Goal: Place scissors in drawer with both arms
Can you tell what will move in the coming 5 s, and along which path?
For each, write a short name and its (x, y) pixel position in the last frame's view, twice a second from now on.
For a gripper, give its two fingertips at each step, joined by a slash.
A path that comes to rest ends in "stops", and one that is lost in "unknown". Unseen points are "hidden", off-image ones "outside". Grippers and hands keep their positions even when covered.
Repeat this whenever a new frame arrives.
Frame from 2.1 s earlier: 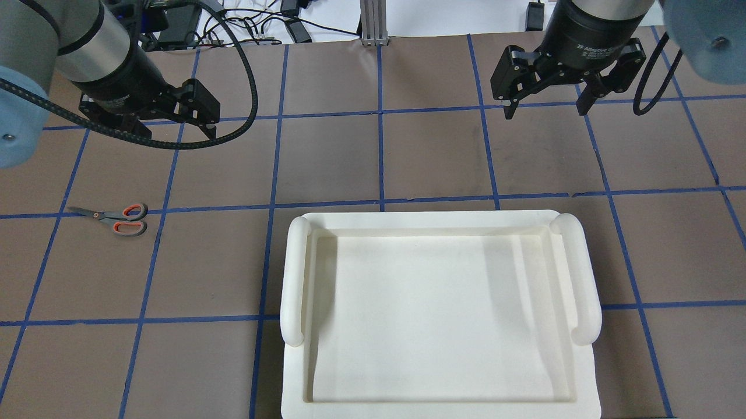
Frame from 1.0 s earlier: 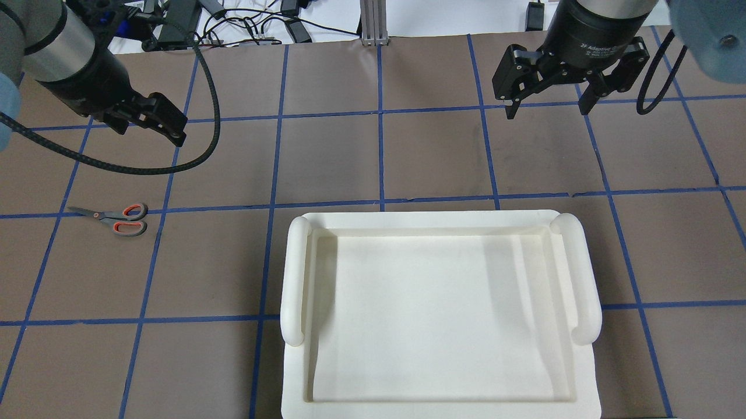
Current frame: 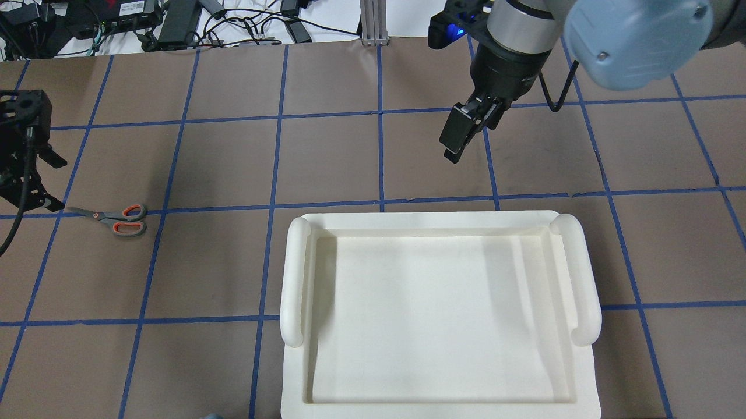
wooden drawer with white handle: hidden hidden hidden hidden hidden hidden hidden hidden (415, 234) (414, 225) (415, 214)
robot's left gripper: (65, 171)/(57, 211) (90, 182)/(69, 219) (100, 188)/(79, 221) (109, 197)/(90, 230) (114, 202)/(96, 236) (115, 205)/(98, 237) (113, 202)/(96, 235) (115, 203)/(98, 236) (117, 205)/(102, 235) (119, 208)/(107, 231) (116, 211)/(109, 226)
robot's right gripper: (449, 153)/(478, 120) (442, 158)/(450, 119) (424, 202)/(418, 166) (421, 220)/(412, 186) (419, 231)/(414, 197) (420, 236)/(415, 205) (417, 229)/(412, 203) (417, 209)/(411, 183) (414, 184)/(409, 159) (411, 170)/(406, 145) (416, 158)/(410, 134)

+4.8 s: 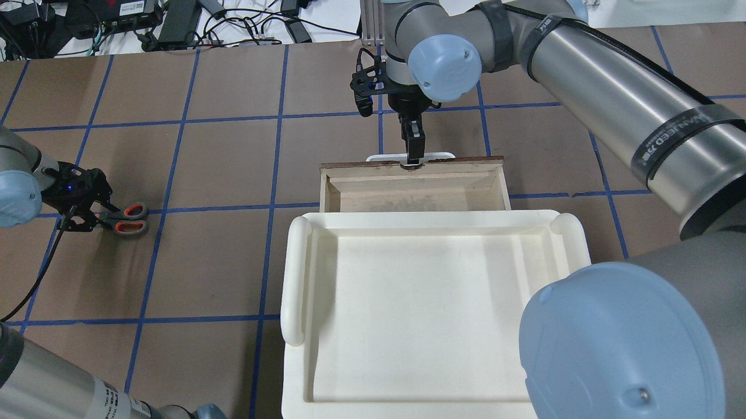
orange-handled scissors: (115, 218) (114, 216) (109, 206) (102, 186) (110, 164) (152, 141) (207, 127) (266, 132) (329, 141) (373, 156) (392, 168)
robot's left gripper: (117, 210)/(108, 228) (115, 209)/(109, 222) (112, 200)/(105, 213) (101, 182)/(95, 195) (102, 159)/(96, 173) (139, 139)/(134, 154) (216, 124)/(214, 140) (280, 129)/(281, 145) (324, 138)/(327, 154) (368, 153)/(373, 168) (389, 166)/(394, 181)
robot's right gripper: (414, 161)/(409, 136) (415, 154)/(409, 129) (413, 148)/(407, 124) (414, 145)/(407, 120) (421, 123)/(414, 90) (438, 114)/(438, 66) (451, 140)/(475, 87) (444, 132)/(499, 99) (443, 125)/(509, 112) (465, 106)/(532, 103) (481, 111)/(550, 110)

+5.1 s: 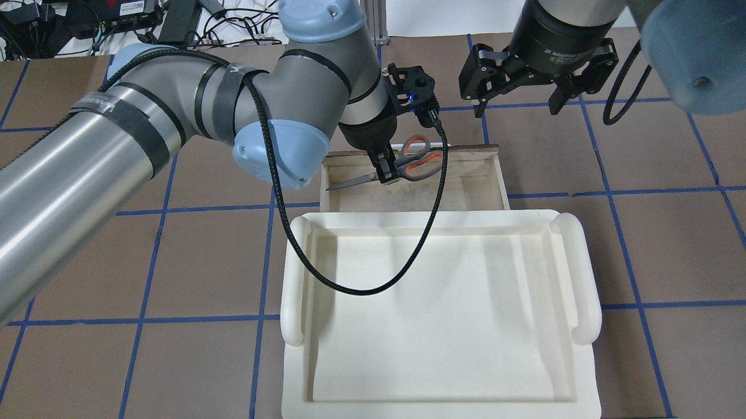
orange-handled scissors: (395, 170) (405, 182) (416, 194) stops
robot's left gripper: (391, 168)/(397, 183) (402, 182)/(406, 197) (409, 190)/(413, 204) (406, 187)/(414, 212) (399, 163)/(414, 205) (363, 129)/(382, 172) (290, 111)/(315, 150) (202, 111)/(237, 138) (174, 114)/(219, 128) (169, 111)/(215, 124) (166, 110)/(213, 123)

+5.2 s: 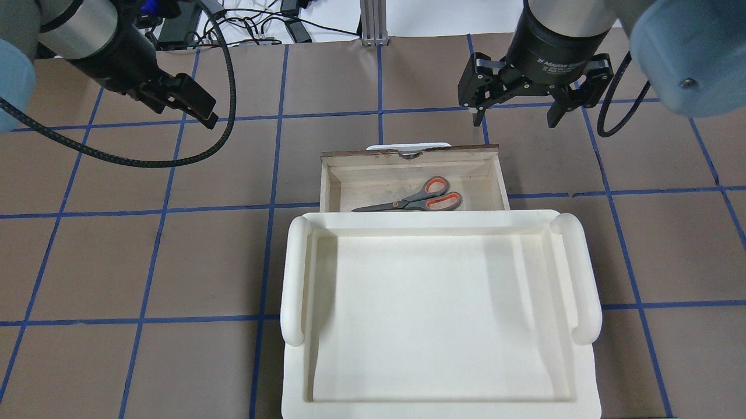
robot's left gripper: (165, 109)/(213, 123) (166, 112)/(214, 123) (166, 111)/(215, 122) (168, 110)/(216, 121) (169, 111)/(217, 122) (173, 111)/(220, 122) (173, 111)/(223, 116) (168, 121)/(222, 118) (157, 126)/(213, 121) stops

